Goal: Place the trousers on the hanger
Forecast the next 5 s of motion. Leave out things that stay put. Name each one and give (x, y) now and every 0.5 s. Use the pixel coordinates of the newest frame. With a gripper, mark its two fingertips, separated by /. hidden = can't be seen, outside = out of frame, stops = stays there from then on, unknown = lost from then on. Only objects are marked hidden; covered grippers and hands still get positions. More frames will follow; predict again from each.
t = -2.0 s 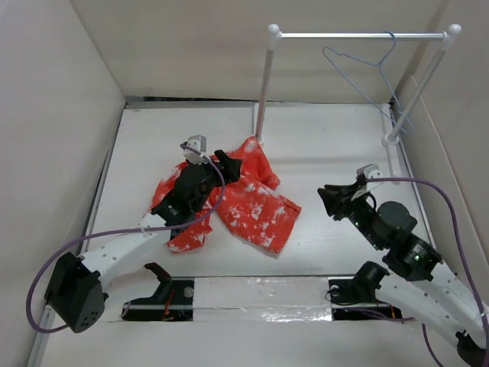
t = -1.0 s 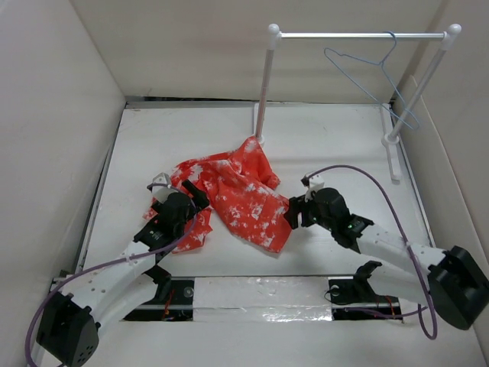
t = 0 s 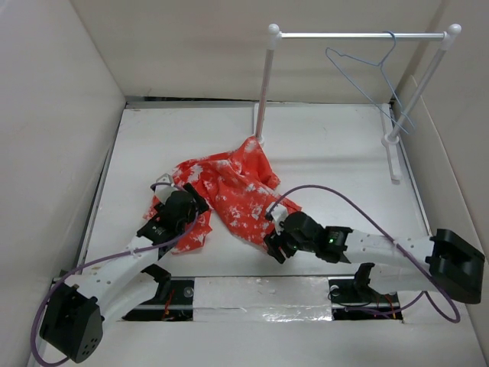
red trousers with white pattern: (228, 194) (226, 192) (236, 196) (252, 195) (269, 206) (264, 206) (261, 199) (259, 199) (259, 198) (250, 193) (240, 191)
robot's left gripper: (184, 211)/(203, 199) (184, 203)/(203, 191) (188, 185)/(191, 183) (184, 189)/(199, 179) (188, 217)/(207, 208) (198, 216)/(207, 212) (200, 172)/(203, 170) (197, 197)/(216, 188) (187, 227)/(203, 216) (193, 175)/(195, 173) (102, 124)/(103, 122)
robot's right gripper: (268, 252)/(277, 239) (274, 236)/(274, 236) (303, 200)/(303, 200) (345, 184)/(345, 184) (377, 178)/(377, 178) (347, 183)/(347, 183) (333, 186)/(333, 186) (334, 189)/(334, 189) (329, 190)/(329, 190) (319, 187)/(319, 187) (332, 173)/(332, 173)

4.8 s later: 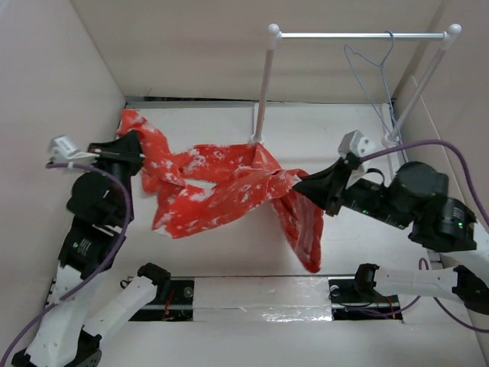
red trousers with white pattern: (229, 187) (256, 198) (261, 195) (273, 186) (277, 182) (277, 182) (270, 184) (268, 185) stops
robot's left gripper: (135, 131)/(137, 129) (144, 104)/(146, 101) (151, 126)/(153, 124) (160, 100)/(176, 89) (160, 159)/(175, 144) (165, 169)/(168, 165) (154, 193)/(155, 191) (150, 177)/(157, 163) (168, 155)/(175, 143) (171, 149)/(176, 141) (160, 146)/(161, 144)
robot's right gripper: (293, 179)/(293, 179) (337, 174)/(337, 174) (354, 187)/(354, 187) (366, 170)/(371, 172) (337, 166)/(337, 166) (310, 193)/(314, 192) (310, 206)/(313, 205) (311, 208)/(311, 208) (310, 208)/(310, 208) (308, 208)/(308, 208) (312, 205)/(312, 205)

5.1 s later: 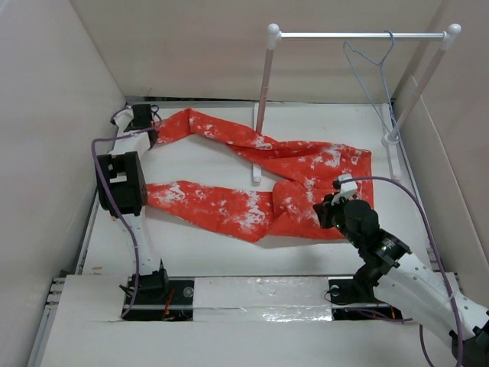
red trousers with white pattern: (265, 185) (261, 184) (261, 184) (259, 184) (255, 183) (258, 187) stops
robot's left gripper: (149, 143)/(150, 141) (106, 99)/(107, 97) (103, 101)/(104, 99) (100, 92)/(101, 90) (86, 88)/(88, 85) (98, 104)/(99, 102) (105, 112)/(111, 104) (145, 122)/(153, 117) (166, 147)/(177, 137) (146, 167)/(155, 153) (140, 175)/(146, 161)
robot's right gripper: (313, 205)/(313, 205) (320, 197)/(323, 197) (320, 195)/(320, 195) (277, 182)/(289, 177) (265, 171)/(274, 166) (284, 179)/(284, 179) (298, 173)/(299, 172) (246, 178)/(251, 172) (229, 178)/(234, 173) (234, 177)/(240, 172) (236, 175)/(236, 175)

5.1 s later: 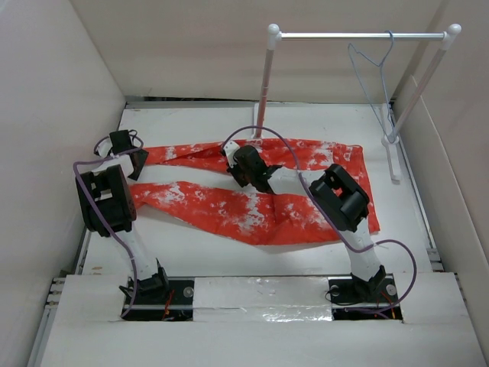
red trousers with white pattern: (258, 190) (259, 191) (258, 191) (257, 191) (257, 191) (257, 191) (257, 191) (257, 191) (259, 190) (269, 187) (269, 187)
robot's left gripper: (139, 172)/(145, 159) (142, 164)/(143, 162) (135, 147)/(136, 144) (133, 144)/(139, 134) (135, 145)/(140, 137) (228, 137)/(230, 136) (239, 187)/(248, 187) (245, 189)/(254, 191) (242, 190)/(251, 191) (232, 189)/(245, 189) (193, 182)/(195, 181)
robot's right gripper: (237, 175)/(237, 175) (239, 178)/(239, 178) (244, 185)/(244, 185) (241, 186)/(244, 184) (257, 172)/(257, 172) (339, 171)/(353, 174) (344, 177)/(358, 184) (349, 172)/(360, 178) (366, 171)/(366, 171) (371, 158)/(381, 164) (319, 186)/(319, 186)

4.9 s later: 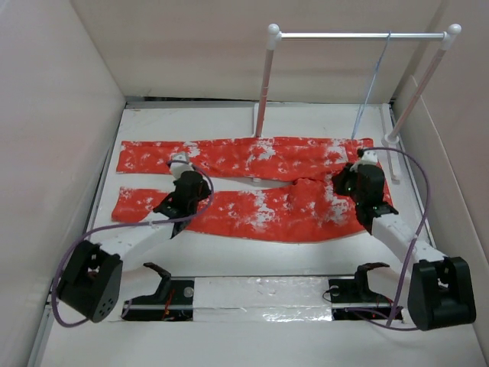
red trousers with white pattern: (269, 187) (268, 187) (267, 187) (267, 187) (269, 185) (268, 182) (267, 181) (269, 180) (270, 181) (276, 187) (278, 192)
robot's left gripper: (204, 183)/(207, 182) (157, 203)/(162, 194) (132, 232)/(135, 214) (131, 224)/(132, 220) (134, 184)/(135, 182) (149, 156)/(151, 155) (158, 157)/(160, 157) (162, 165)/(164, 165) (154, 167)/(157, 167) (144, 167)/(147, 166) (137, 162)/(140, 161)
robot's right gripper: (332, 176)/(332, 176) (295, 193)/(295, 193) (298, 191)/(298, 190) (298, 192)/(299, 192) (297, 196)/(297, 196) (306, 198)/(306, 198) (333, 172)/(344, 175) (383, 213)/(391, 224) (379, 219)/(379, 220) (411, 205)/(411, 205) (414, 197)/(414, 197)

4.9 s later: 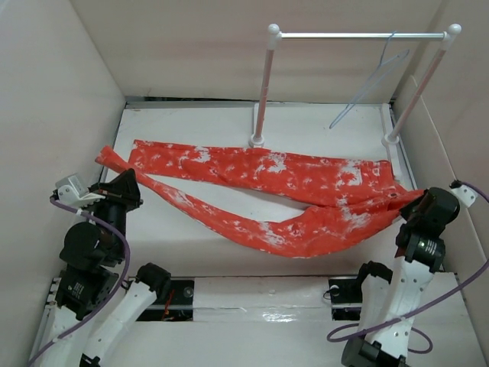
red trousers with white pattern: (279, 195) (277, 180) (273, 174) (272, 167) (273, 164) (273, 164) (273, 164) (273, 164) (273, 175) (273, 189) (265, 193)
robot's left gripper: (131, 168)/(134, 167) (131, 160)/(133, 158) (119, 156)/(120, 154) (130, 144)/(131, 142) (128, 147)/(141, 137) (128, 166)/(142, 153) (136, 179)/(149, 166) (144, 173)/(147, 170) (137, 177)/(139, 175) (115, 192)/(132, 175) (209, 149)/(211, 148)
robot's right gripper: (415, 204)/(415, 204) (401, 167)/(401, 167) (385, 156)/(385, 156) (381, 149)/(381, 149) (373, 136)/(387, 147) (372, 147)/(372, 147) (367, 184)/(381, 197) (367, 185)/(367, 185) (373, 186)/(373, 186) (382, 193)/(397, 209) (384, 199)/(393, 216)

